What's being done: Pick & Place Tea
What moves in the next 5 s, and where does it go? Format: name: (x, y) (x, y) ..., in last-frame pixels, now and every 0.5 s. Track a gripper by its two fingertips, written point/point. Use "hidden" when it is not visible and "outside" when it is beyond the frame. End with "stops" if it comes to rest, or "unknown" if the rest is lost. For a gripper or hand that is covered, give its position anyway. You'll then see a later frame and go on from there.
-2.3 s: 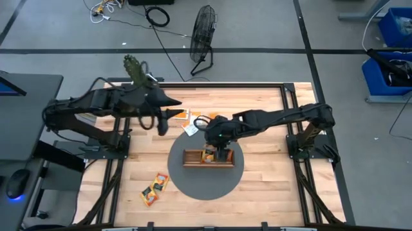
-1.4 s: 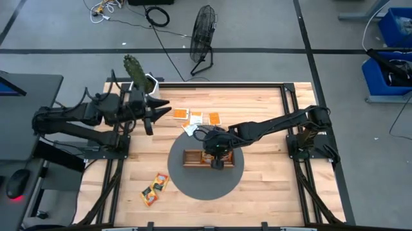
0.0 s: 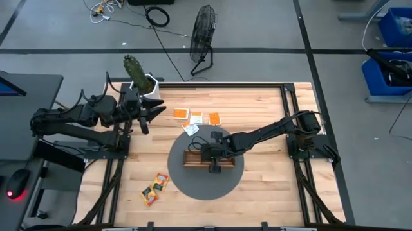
yellow and red tea packet: (160, 182) (160, 182) (160, 182) (160, 182) (160, 182) (161, 183) (163, 183) (170, 179) (178, 165) (180, 140) (181, 120)
robot's left gripper: (164, 101)/(166, 107) (165, 104)/(166, 109) (158, 137)/(159, 141) (159, 164)/(161, 166) (150, 171)/(153, 173) (154, 176)/(157, 177) (159, 181)/(160, 182) (166, 180)/(166, 180) (176, 169)/(176, 169) (176, 139)/(176, 139) (177, 123)/(177, 123)
robot's right gripper: (207, 155)/(207, 153) (206, 152)/(207, 144) (208, 146)/(210, 137) (211, 145)/(212, 136) (211, 145)/(212, 136) (209, 145)/(211, 136) (209, 145)/(211, 136) (209, 145)/(211, 136) (204, 145)/(207, 137) (194, 133)/(197, 127) (189, 125)/(194, 121)

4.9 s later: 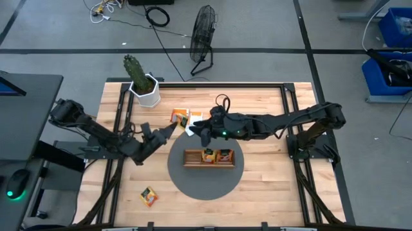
yellow and red tea packet: (181, 120) (182, 118) (183, 117) (188, 119) (199, 127) (211, 135) (209, 141) (207, 146) (207, 150) (207, 153) (207, 155)
robot's left gripper: (177, 123)/(177, 123) (177, 121)/(177, 121) (179, 120)/(179, 120) (181, 122)/(181, 122) (182, 133)/(182, 134) (176, 138)/(177, 140) (167, 136)/(167, 138) stops
robot's right gripper: (189, 127)/(194, 123) (187, 121)/(192, 117) (185, 119)/(188, 117) (188, 118)/(188, 118) (210, 122)/(210, 122) (220, 134)/(220, 134) (213, 140)/(213, 140) (213, 147)/(213, 147) (210, 151)/(210, 151) (211, 156)/(211, 156) (211, 157)/(211, 157)

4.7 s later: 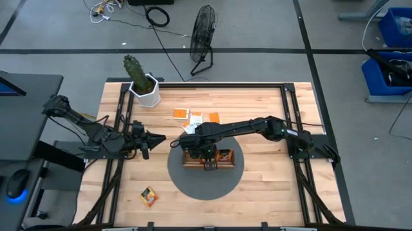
yellow and red tea packet: (149, 196) (149, 196) (149, 196) (149, 196) (149, 196) (149, 196) (149, 196) (148, 196) (151, 192) (166, 181) (176, 142)
robot's left gripper: (166, 136)/(166, 138) (165, 136)/(166, 138) (166, 144)/(166, 146) (157, 180)/(156, 181) (153, 192)/(152, 193) (159, 191)/(155, 197) (155, 193)/(152, 198) (153, 196)/(151, 198) (155, 192)/(155, 192) (169, 181)/(169, 181) (180, 137)/(180, 137)
robot's right gripper: (210, 157)/(210, 157) (211, 155)/(211, 154) (206, 155)/(206, 147) (191, 149)/(192, 141) (193, 154)/(195, 145) (196, 158)/(198, 150) (197, 159)/(200, 151) (199, 156)/(202, 148) (202, 153)/(205, 145) (200, 149)/(203, 141) (197, 130)/(202, 121)

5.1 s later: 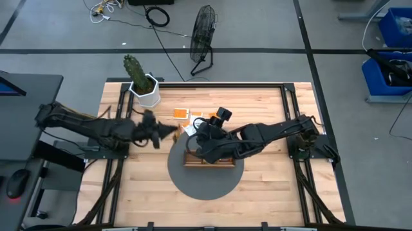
yellow and red tea packet: (178, 133) (169, 117) (161, 100) (156, 90) (156, 90) (165, 93) (183, 101) (193, 120) (203, 139) (209, 152) (209, 154)
robot's left gripper: (178, 128)/(178, 128) (162, 98)/(162, 98) (154, 87)/(154, 87) (154, 87)/(154, 87) (154, 86)/(154, 86) (155, 87)/(155, 88) (158, 94)/(159, 95) (165, 105)/(166, 106) (171, 121)/(172, 121) stops
robot's right gripper: (196, 128)/(201, 119) (177, 125)/(182, 115) (167, 113)/(173, 103) (160, 105)/(165, 96) (159, 100)/(163, 94) (166, 95)/(166, 95) (194, 104)/(194, 104) (215, 128)/(215, 128) (220, 146)/(220, 146) (217, 151)/(217, 151) (217, 156)/(217, 156)

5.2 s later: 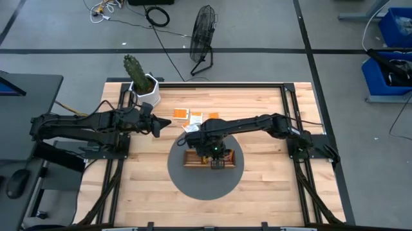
robot's left gripper: (170, 121)/(171, 122) (171, 123)/(171, 123) (171, 123)/(171, 123) (171, 122)/(171, 123) (170, 117)/(171, 118) (171, 115)/(172, 116) (171, 112)/(172, 113) (180, 118)/(180, 119) (192, 113)/(193, 119) (190, 118)/(190, 126) (192, 119)/(191, 126)
robot's right gripper: (220, 157)/(220, 157) (219, 155)/(219, 155) (214, 158)/(214, 154) (200, 147)/(200, 140) (188, 131)/(188, 130) (180, 122)/(180, 122) (196, 114)/(196, 114) (225, 111)/(225, 111) (229, 114)/(229, 114) (230, 117)/(230, 117) (232, 118)/(232, 118)

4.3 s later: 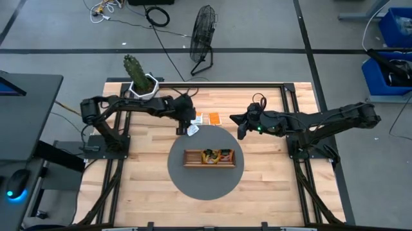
orange and white tea packet: (196, 119) (197, 119) (197, 119) (199, 120) (202, 120) (208, 124) (212, 129) (212, 132) (213, 133) (215, 132) (216, 132)
robot's left gripper: (192, 116)/(191, 124) (191, 119)/(191, 126) (194, 123)/(193, 128) (195, 122)/(195, 122) (196, 123)/(196, 123) (205, 126)/(205, 126) (208, 129)/(208, 129) (209, 132)/(209, 132) (209, 131)/(209, 131) (209, 125)/(209, 126) (212, 122)/(211, 128)
robot's right gripper: (230, 117)/(230, 117) (231, 118)/(231, 118) (232, 118)/(233, 117) (233, 118)/(233, 118) (232, 121)/(232, 121) (228, 124)/(230, 118) (223, 131)/(225, 121) (216, 134)/(216, 126) (215, 132)/(215, 131) (218, 132)/(218, 131) (224, 128)/(224, 128)

